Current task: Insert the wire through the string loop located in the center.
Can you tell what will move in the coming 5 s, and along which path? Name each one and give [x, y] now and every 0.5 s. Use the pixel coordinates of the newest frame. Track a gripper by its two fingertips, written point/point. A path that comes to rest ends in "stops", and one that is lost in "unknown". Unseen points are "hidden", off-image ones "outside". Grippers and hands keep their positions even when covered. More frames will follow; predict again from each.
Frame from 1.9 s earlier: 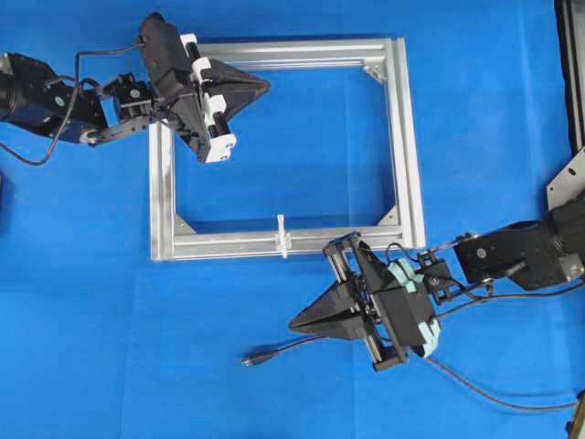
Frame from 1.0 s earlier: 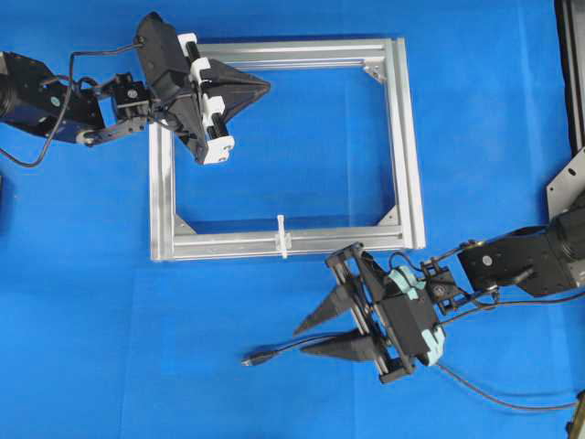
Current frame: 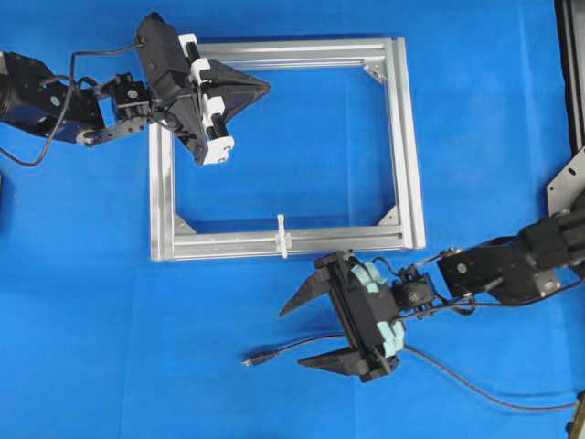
black wire with USB plug: [410, 352] [410, 352] [410, 352] [409, 344] [410, 341] [412, 339] [414, 337] [414, 337] [414, 337] [416, 335] [427, 328]
robot's right gripper: [300, 372]/[280, 314] [295, 373]/[278, 317] [293, 361]/[283, 327] [287, 348]/[286, 346] [289, 347]/[289, 345] [293, 345]/[293, 342] [294, 344]/[293, 341] [294, 344]/[293, 341] [294, 345]/[293, 342] [294, 345]/[293, 342] [315, 337]/[314, 334]

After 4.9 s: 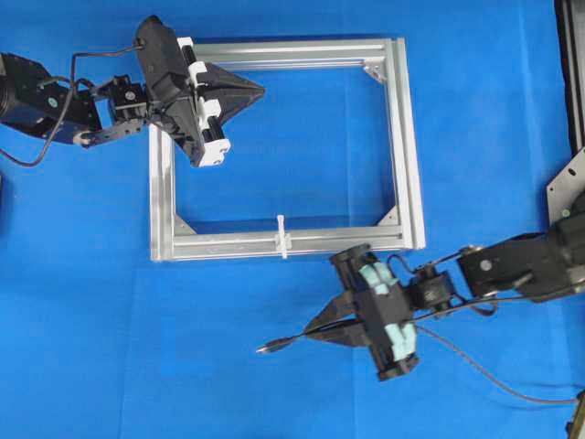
black wire with USB plug: [424, 330] [442, 317] [450, 306] [445, 274] [441, 249] [441, 249] [441, 249] [441, 249] [440, 249] [433, 252] [425, 254]
robot's right gripper: [307, 340]/[307, 337] [349, 325]/[348, 322] [351, 315]/[350, 312] [343, 257]/[342, 255] [339, 232]/[338, 229] [339, 232]/[338, 230] [338, 232]/[338, 229] [339, 232]/[339, 229] [338, 232]/[338, 230] [339, 232]/[338, 230] [328, 234]/[328, 231]

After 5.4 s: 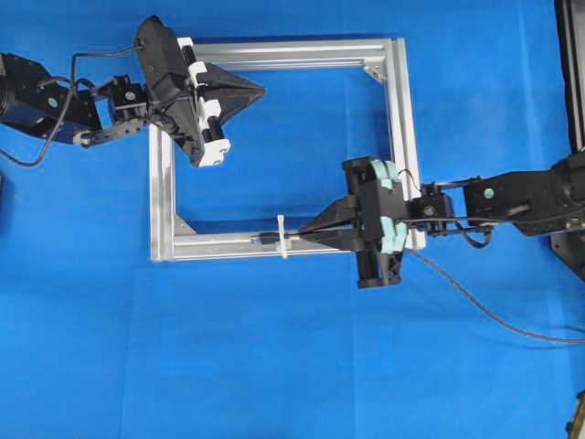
robot's left gripper: [259, 95]/[260, 99] [259, 96]/[260, 99] [255, 123]/[256, 126] [251, 210]/[251, 214] [248, 237]/[248, 241] [256, 209]/[251, 270] [251, 215]/[248, 273] [254, 217]/[252, 274] [254, 220]/[252, 271] [253, 240]/[252, 249] [253, 240]/[253, 249]
robot's right gripper: [302, 237]/[302, 234] [288, 238]/[288, 235] [288, 238]/[288, 235] [288, 238]/[288, 236] [289, 238]/[289, 236] [288, 238]/[288, 236] [288, 238]/[288, 236] [288, 238]/[288, 235] [289, 238]/[289, 236] [289, 239]/[289, 236] [290, 245]/[289, 231]

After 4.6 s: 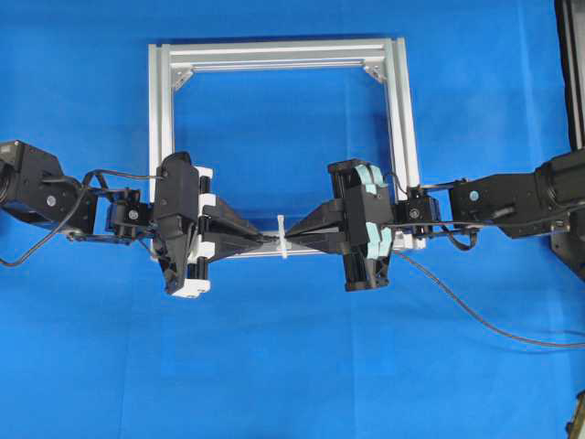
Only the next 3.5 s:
black wire with USB plug: [411, 261] [411, 261] [411, 261] [386, 280] [360, 287] [341, 288] [347, 291] [350, 292]
robot's left gripper: [253, 240]/[252, 249] [253, 240]/[253, 249] [253, 240]/[253, 249] [212, 236]/[211, 245] [138, 231]/[136, 240] [116, 229]/[114, 239] [121, 206]/[111, 264] [125, 203]/[116, 261]
robot's right gripper: [289, 239]/[289, 237] [292, 255]/[289, 222] [293, 270]/[288, 207] [293, 270]/[289, 207] [293, 270]/[288, 207] [293, 270]/[288, 207] [294, 270]/[290, 207] [297, 268]/[293, 204]

